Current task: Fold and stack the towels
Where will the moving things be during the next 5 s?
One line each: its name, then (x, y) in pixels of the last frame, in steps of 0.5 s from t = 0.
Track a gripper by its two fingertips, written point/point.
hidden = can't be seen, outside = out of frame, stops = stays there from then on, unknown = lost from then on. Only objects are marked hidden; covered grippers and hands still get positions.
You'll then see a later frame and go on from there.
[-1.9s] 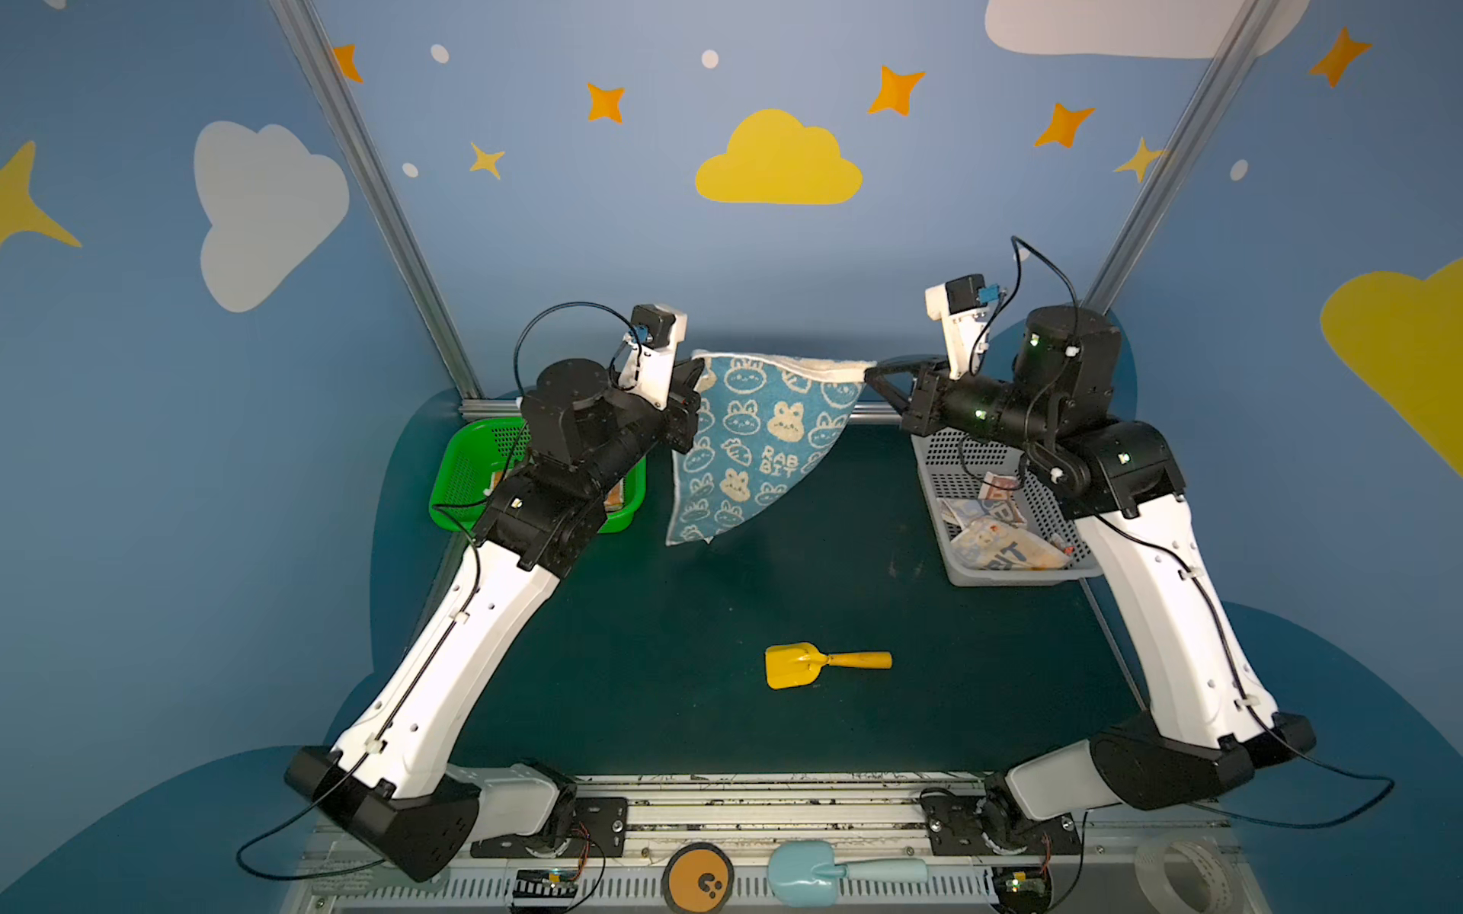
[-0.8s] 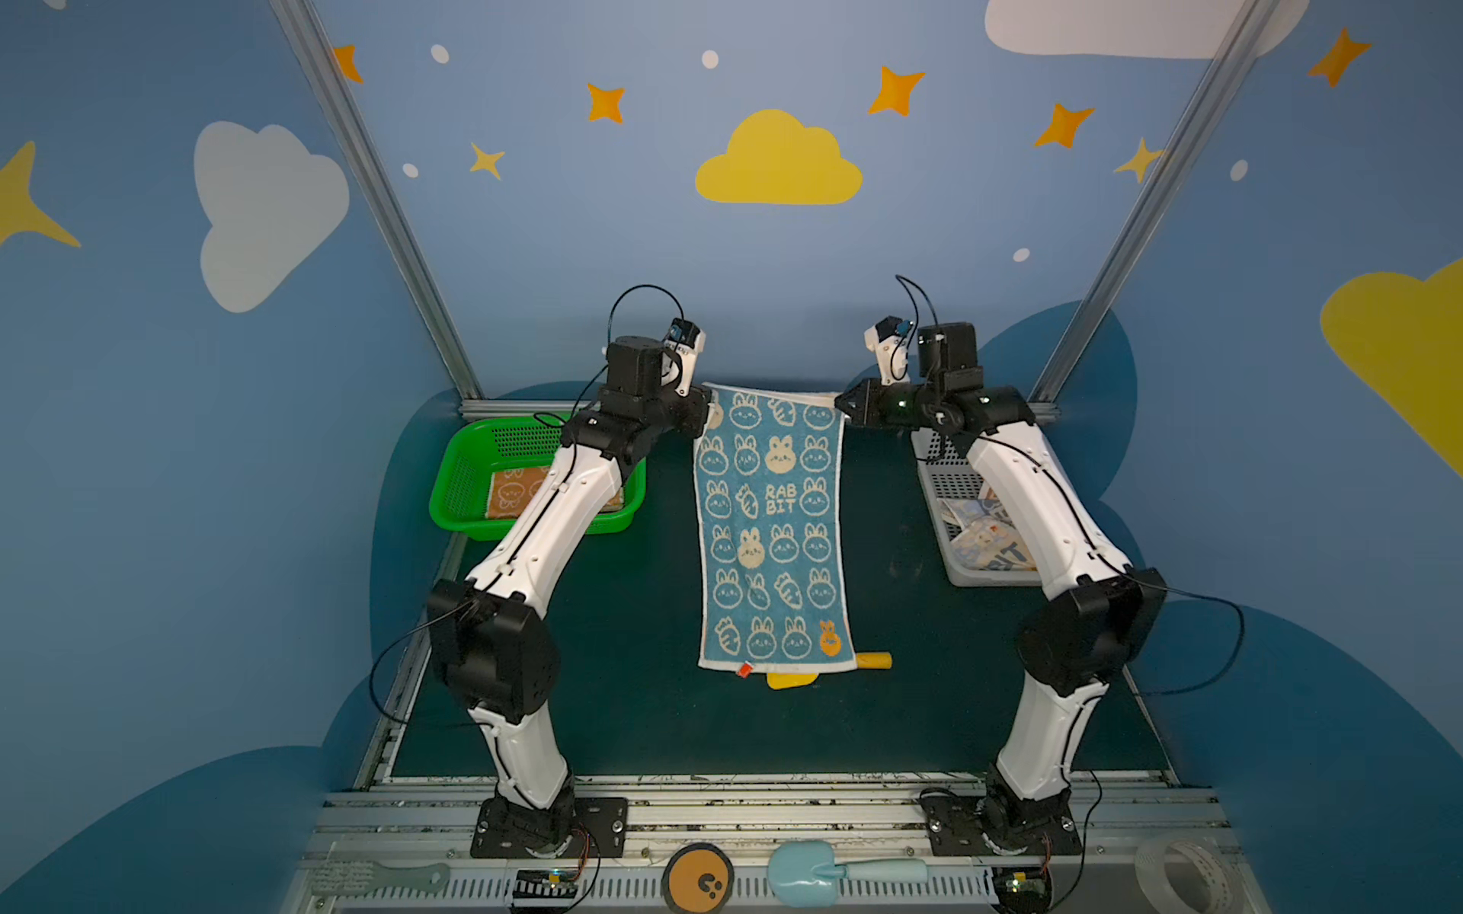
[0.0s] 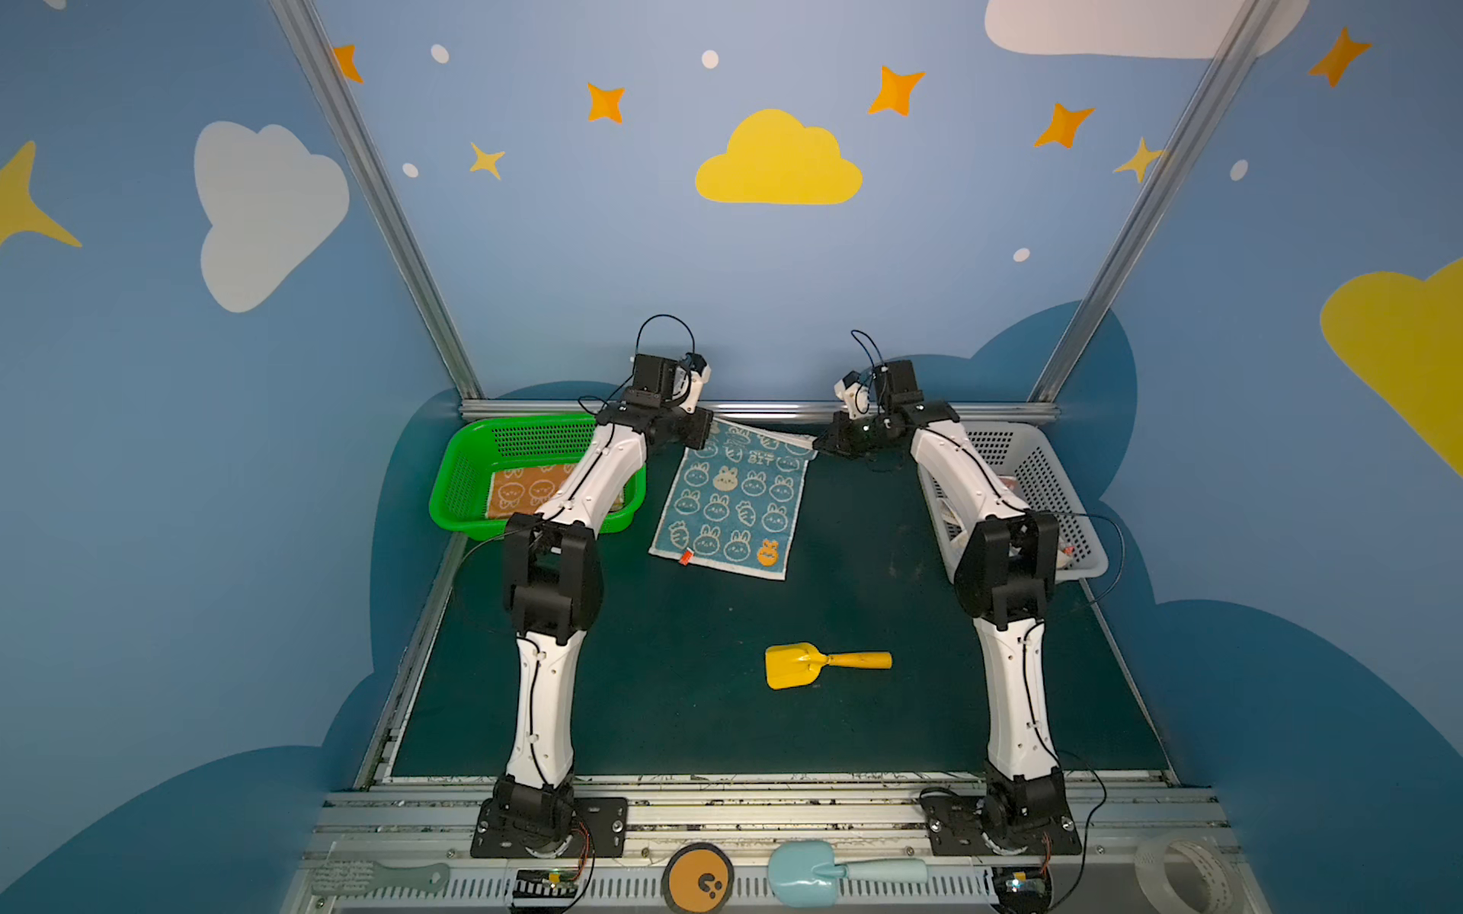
blue and cream rabbit towel: (736, 496) (741, 480) (757, 484) (765, 480) (773, 476) (786, 466) (795, 482) (780, 492) (768, 494) (768, 510) (768, 522)
robot's left gripper: (703, 421)/(703, 422) (698, 394)/(698, 394) (721, 408)/(721, 408) (732, 396)/(732, 396) (749, 396)/(749, 396) (711, 368)/(711, 368) (708, 387)/(708, 388) (705, 377)/(705, 377) (712, 386)/(712, 386) (708, 453)/(708, 453) (708, 500)/(708, 500)
robot's right gripper: (818, 443)/(818, 443) (826, 411)/(826, 411) (853, 393)/(853, 393) (847, 392)/(847, 392) (872, 382)/(872, 382) (909, 339)/(909, 339) (912, 359)/(912, 359) (863, 372)/(863, 372) (842, 392)/(842, 392) (830, 452)/(830, 452) (832, 491)/(832, 491)

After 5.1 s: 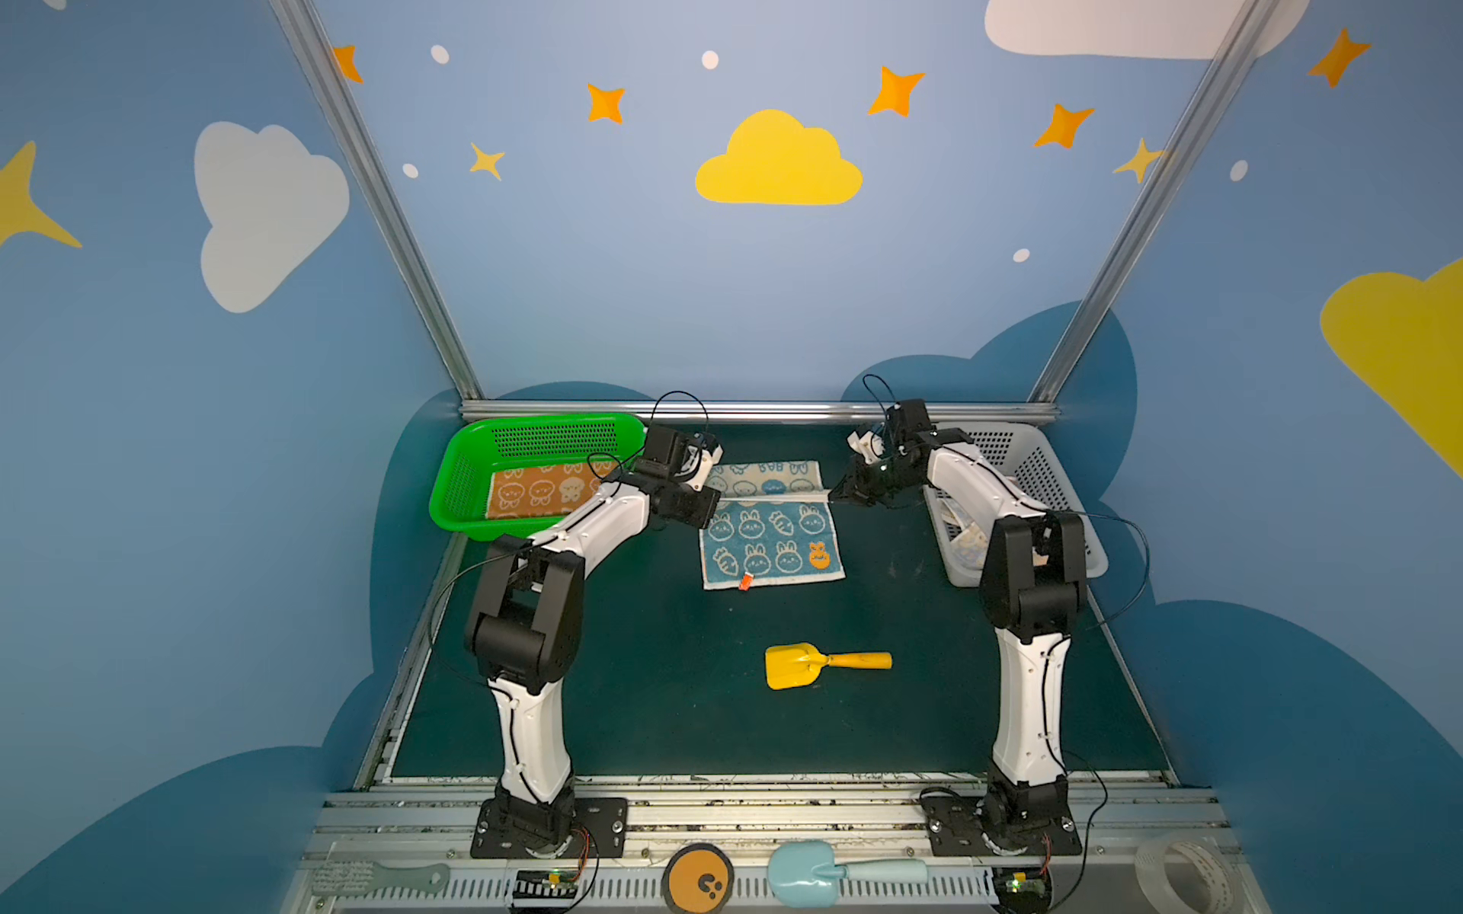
blue and cream rabbit towel: (768, 523) (775, 528) (773, 530) (770, 535) (768, 537) (768, 539) (766, 539) (764, 543) (765, 548) (771, 558) (763, 540)
robot's left gripper: (710, 505)/(710, 505) (711, 531)/(711, 531) (705, 525)/(705, 525) (701, 512)/(702, 512) (698, 541)/(698, 541) (701, 541)/(701, 541) (696, 524)/(696, 524) (698, 559)/(698, 559) (697, 566)/(697, 566) (708, 578)/(709, 578) (701, 567)/(702, 567)
robot's right gripper: (834, 496)/(835, 496) (839, 529)/(840, 529) (837, 534)/(837, 534) (835, 536)/(835, 537) (830, 567)/(830, 567) (829, 574)/(830, 574) (831, 557)/(832, 557) (829, 592)/(830, 592) (830, 590)/(830, 590) (843, 603)/(843, 603) (830, 590)/(830, 590)

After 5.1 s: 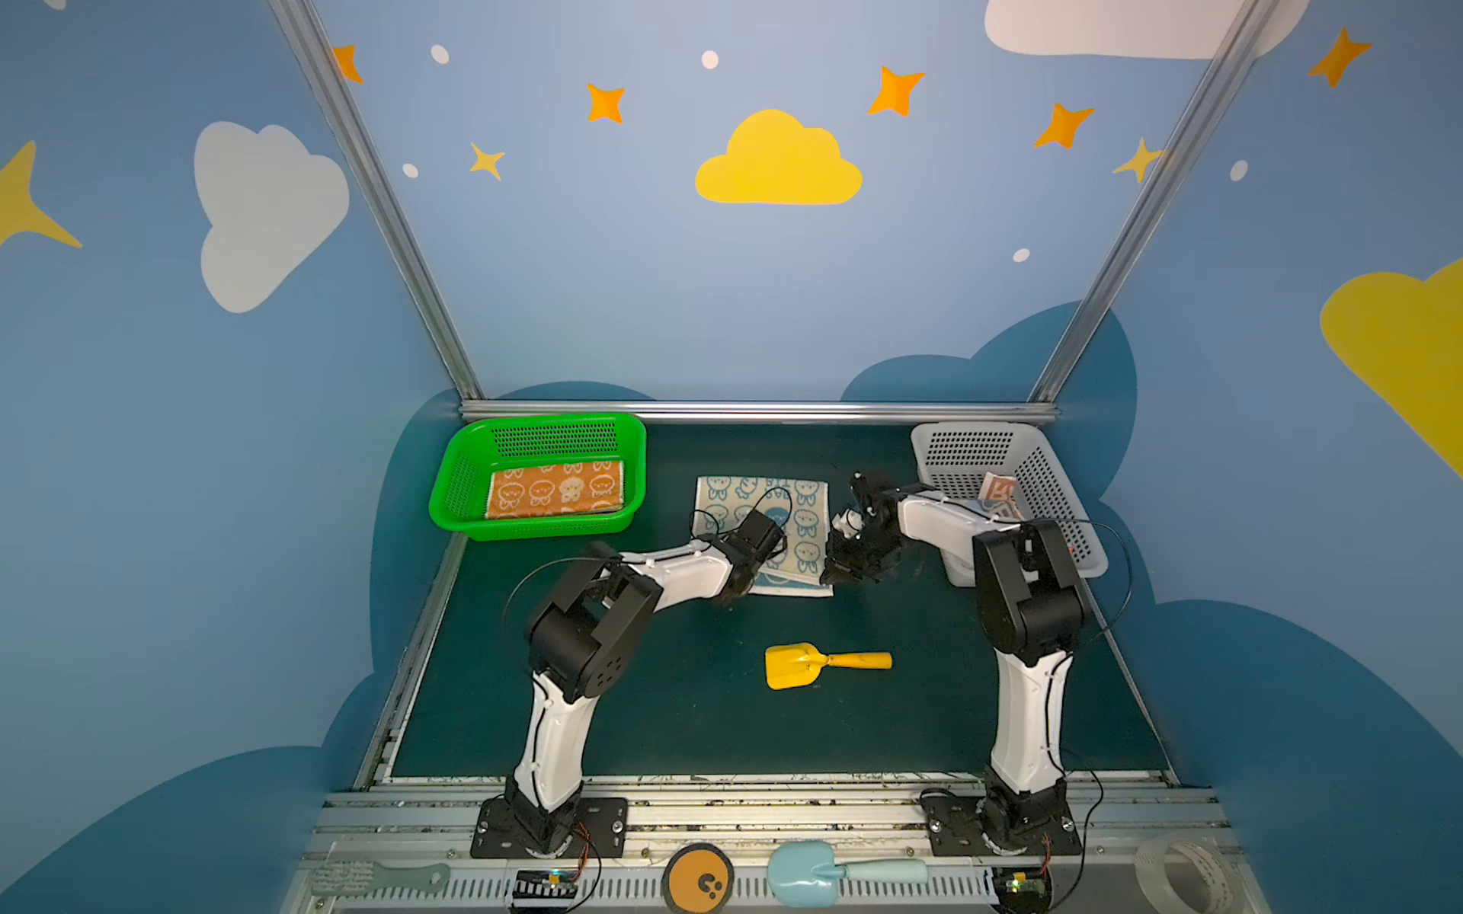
robot's left gripper: (698, 558)/(699, 558) (701, 531)/(701, 531) (703, 571)/(703, 571) (682, 553)/(706, 581) (684, 468)/(739, 492) (717, 467)/(765, 466) (707, 477)/(747, 461) (709, 484)/(751, 470) (724, 487)/(763, 469) (704, 495)/(741, 474) (713, 472)/(755, 462)
robot's right gripper: (826, 581)/(826, 581) (834, 554)/(835, 554) (834, 592)/(834, 592) (830, 590)/(838, 593) (818, 513)/(856, 528) (803, 467)/(828, 489) (797, 466)/(819, 489) (799, 466)/(820, 488) (803, 459)/(824, 480) (805, 472)/(827, 493) (821, 467)/(850, 479)

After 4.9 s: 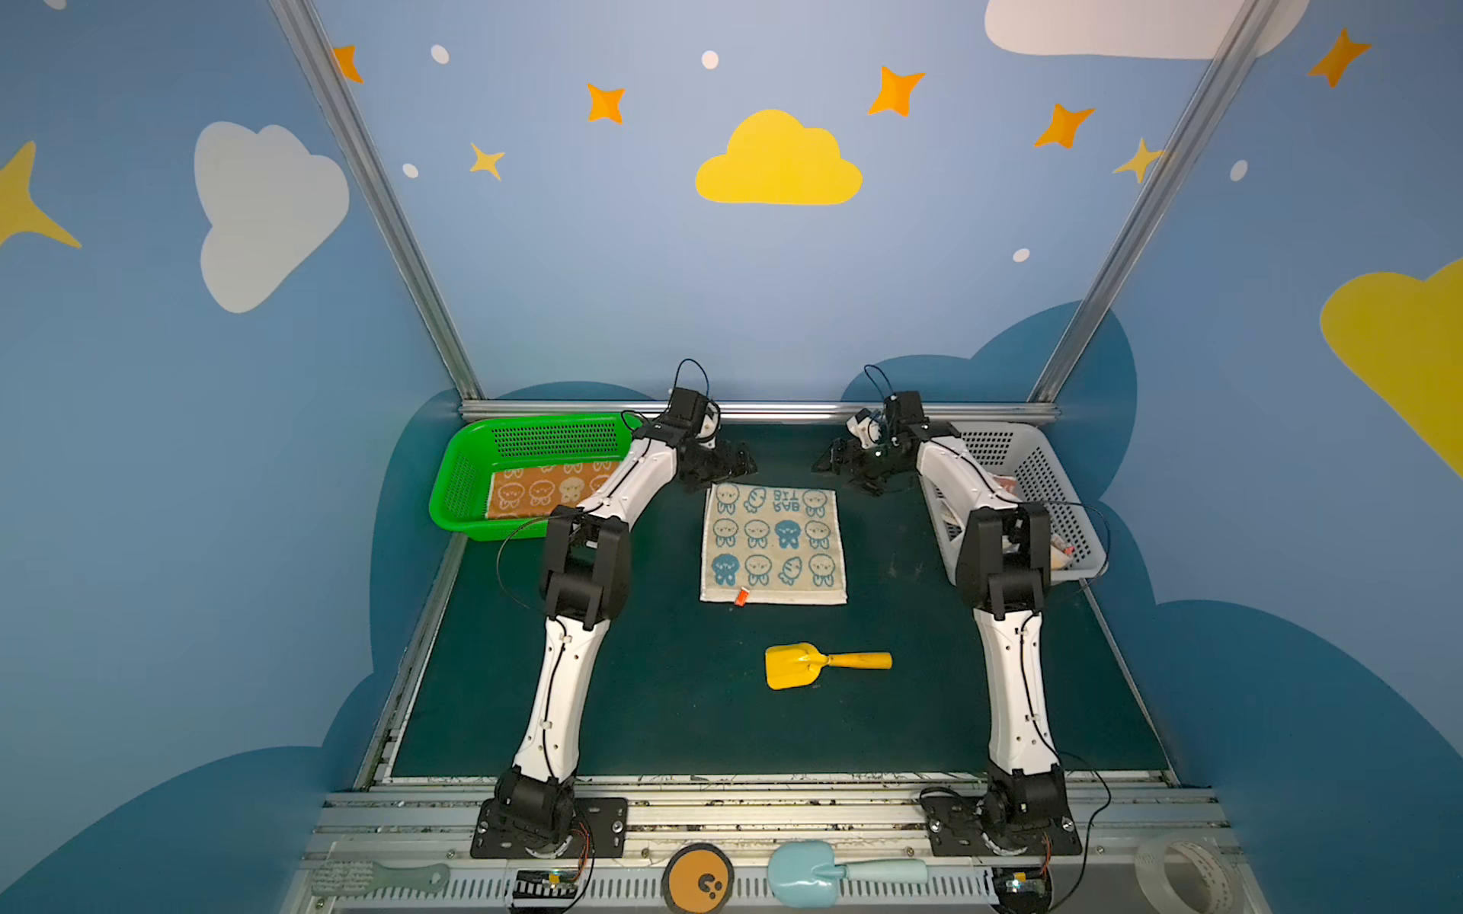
robot's left gripper: (713, 481)/(753, 468) (697, 474)/(742, 469) (694, 479)/(739, 476) (695, 495)/(734, 493) (700, 492)/(724, 491) (705, 492)/(713, 491) (708, 491)/(708, 491) (704, 480)/(704, 480) (698, 486)/(698, 486) (698, 523)/(698, 523) (699, 553)/(699, 553)
robot's right gripper: (816, 469)/(843, 484) (824, 484)/(847, 490) (823, 490)/(829, 491) (825, 490)/(826, 490) (826, 490)/(826, 490) (826, 490)/(826, 490) (827, 490)/(827, 490) (833, 478)/(833, 478) (839, 485)/(839, 485) (843, 533)/(843, 534) (845, 568)/(845, 568)

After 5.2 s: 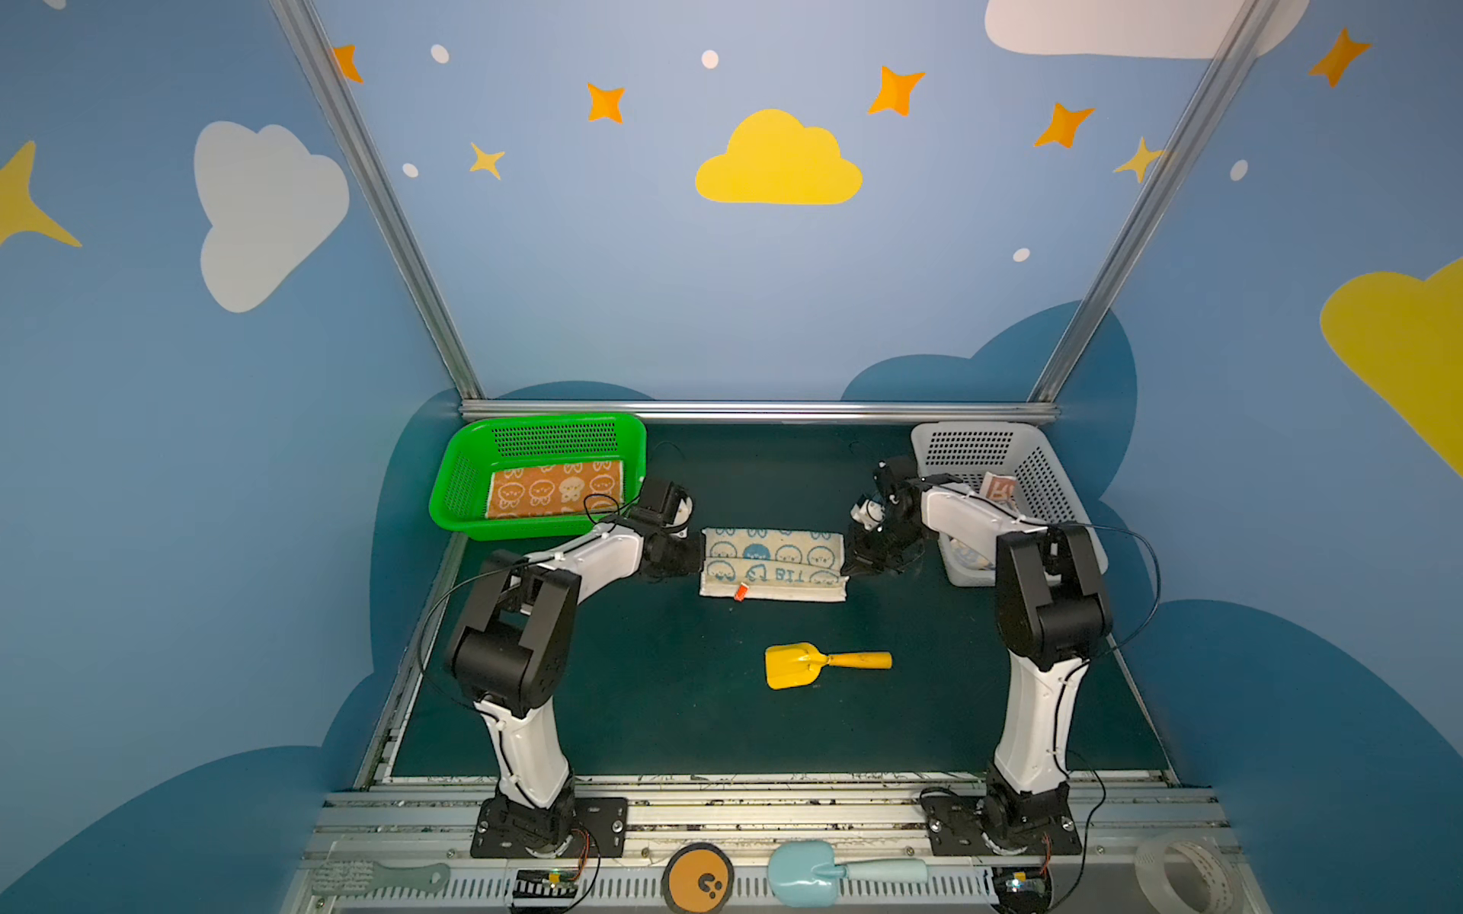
robot's left gripper: (698, 561)/(698, 561) (699, 558)/(699, 558) (699, 574)/(709, 574) (716, 527)/(760, 517) (720, 585)/(760, 569) (701, 525)/(746, 514) (719, 544)/(760, 531) (712, 544)/(754, 533) (691, 568)/(737, 560) (699, 567)/(738, 565) (717, 570)/(723, 570)
robot's right gripper: (846, 573)/(846, 573) (849, 570)/(849, 570) (839, 581)/(854, 586) (813, 544)/(845, 560) (799, 579)/(828, 600) (808, 542)/(842, 561) (793, 518)/(825, 538) (794, 527)/(826, 546) (816, 558)/(854, 574) (800, 569)/(837, 585) (786, 565)/(823, 581)

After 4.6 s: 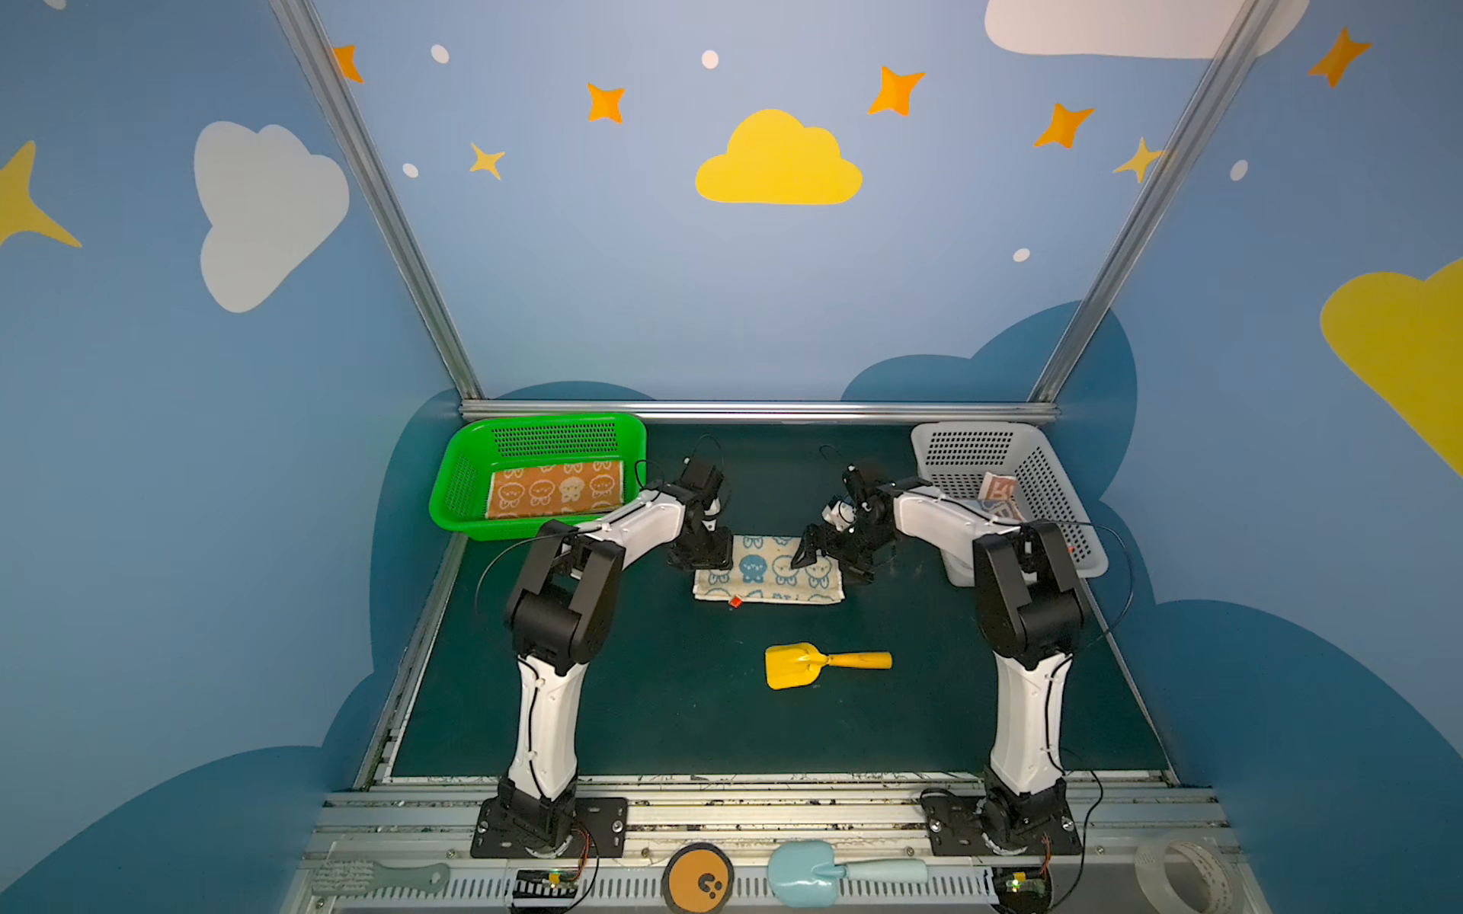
blue and cream rabbit towel: (768, 569) (768, 569) (695, 498) (654, 491) (613, 484) (571, 478) (564, 481) stops
robot's left gripper: (703, 568)/(731, 568) (717, 570)/(720, 570) (663, 476)/(665, 476) (574, 445)/(577, 446) (548, 456)/(550, 457) (529, 458)/(531, 458) (521, 463)/(523, 464) (508, 466)/(519, 469) (495, 416)/(548, 432) (720, 379)/(767, 411) (847, 441)/(885, 483)
robot's right gripper: (794, 567)/(831, 583) (786, 565)/(823, 580) (768, 531)/(805, 541) (717, 488)/(752, 487) (691, 486)/(725, 485) (682, 483)/(716, 483) (681, 481)/(715, 482) (682, 487)/(716, 488) (717, 479)/(752, 481) (916, 450)/(961, 469) (994, 513)/(1039, 541)

